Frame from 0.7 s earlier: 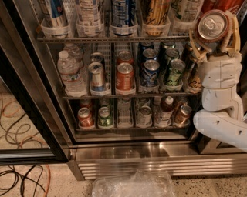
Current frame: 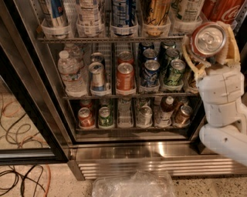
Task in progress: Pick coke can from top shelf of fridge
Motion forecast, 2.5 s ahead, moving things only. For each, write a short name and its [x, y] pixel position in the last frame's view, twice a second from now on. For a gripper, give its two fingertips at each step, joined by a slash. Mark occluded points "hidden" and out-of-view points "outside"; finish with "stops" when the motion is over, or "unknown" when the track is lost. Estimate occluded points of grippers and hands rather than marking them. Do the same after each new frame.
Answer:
red Coca-Cola can: [206, 41] [202, 46] [198, 50] [187, 51] [176, 52] [168, 52]
robot gripper: [185, 39]/[221, 24] [181, 45]/[216, 28] [176, 51]/[211, 32] [168, 54]/[202, 35] [159, 56]/[192, 38] [154, 58]/[185, 40]

